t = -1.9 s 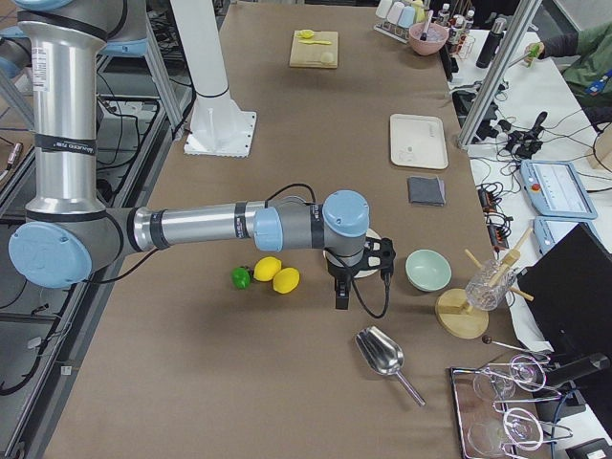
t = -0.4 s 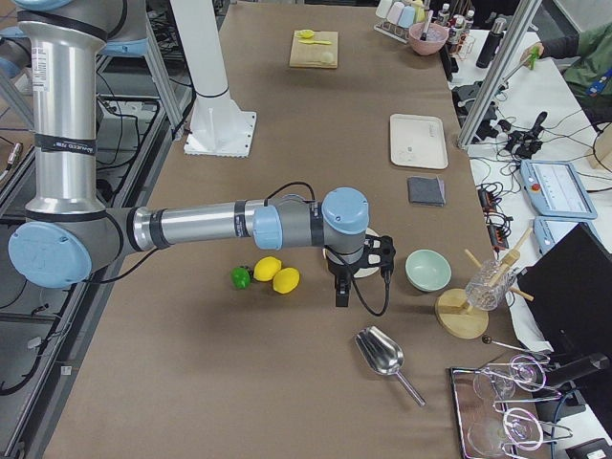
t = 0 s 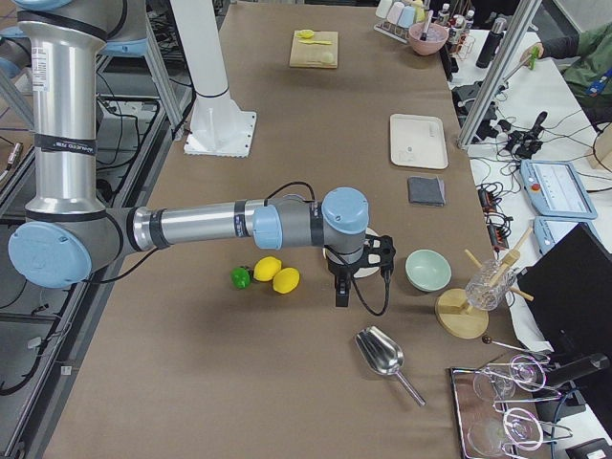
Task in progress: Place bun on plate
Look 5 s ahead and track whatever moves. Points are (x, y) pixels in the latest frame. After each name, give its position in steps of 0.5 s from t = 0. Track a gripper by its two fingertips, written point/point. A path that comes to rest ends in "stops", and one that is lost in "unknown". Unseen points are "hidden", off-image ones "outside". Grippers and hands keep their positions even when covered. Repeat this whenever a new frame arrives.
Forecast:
round cream plate: (354, 251) (354, 251) (354, 251) (354, 251) (354, 251) (354, 251) (353, 250) (351, 246) (353, 213) (356, 175) (354, 149)
robot's right gripper: (343, 267)/(342, 300) (344, 265)/(343, 298) (349, 257)/(349, 289) (359, 229)/(363, 258) (361, 240)/(366, 267) (357, 253)/(361, 279) (352, 257)/(355, 281) (352, 269)/(353, 273) (356, 259)/(356, 260) (362, 214)/(362, 215) (351, 162)/(351, 164)

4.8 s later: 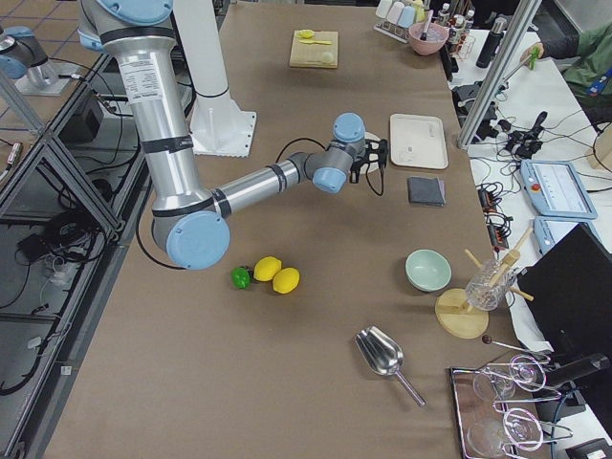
round cream plate: (358, 153) (350, 143) (341, 134) (337, 129) stops
robot's left gripper: outside outside outside outside/(350, 3) (335, 16)/(335, 21) (328, 32)/(327, 39) (324, 45)/(322, 53) (326, 52)/(321, 60) (326, 56)/(322, 62) (325, 58)/(324, 61) (336, 56)/(335, 58)
robot's right gripper: (358, 176)/(358, 178) (343, 147)/(343, 148) (336, 140)/(336, 141) (331, 144)/(331, 145) (329, 146)/(329, 146) (333, 140)/(331, 149) (343, 127)/(338, 146) (350, 127)/(345, 146) (354, 129)/(347, 149) (359, 134)/(352, 153) (362, 161)/(358, 181)

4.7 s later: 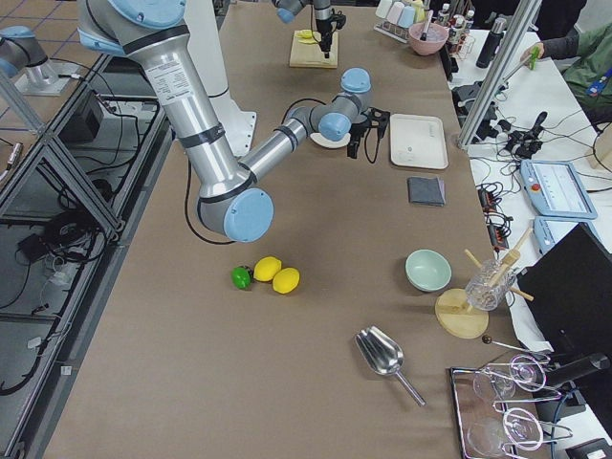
pale bun: (327, 57) (330, 73) (333, 89) (337, 105) (331, 122) (328, 133) stops
robot's left gripper: (327, 57)/(325, 59) (343, 57)/(342, 59) (353, 72)/(352, 75) (337, 104)/(336, 106) (330, 128)/(329, 131) (326, 134)/(325, 137) (327, 132)/(326, 137) (335, 118)/(333, 129) (364, 77)/(362, 89) (372, 39)/(372, 49) (370, 12)/(373, 21)
robot's right gripper: (360, 138)/(354, 158) (361, 178)/(359, 199) (351, 224)/(353, 249) (342, 259)/(345, 290) (340, 267)/(343, 298) (338, 268)/(341, 299) (338, 266)/(340, 298) (339, 265)/(342, 297) (339, 265)/(342, 296) (337, 268)/(339, 300) (332, 275)/(333, 307)

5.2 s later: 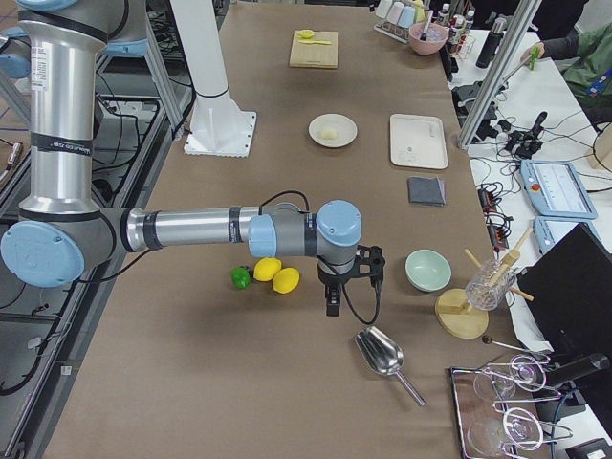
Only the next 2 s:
robot's left gripper: (368, 4)/(370, 13) outside/(361, 3) outside/(356, 1) stops

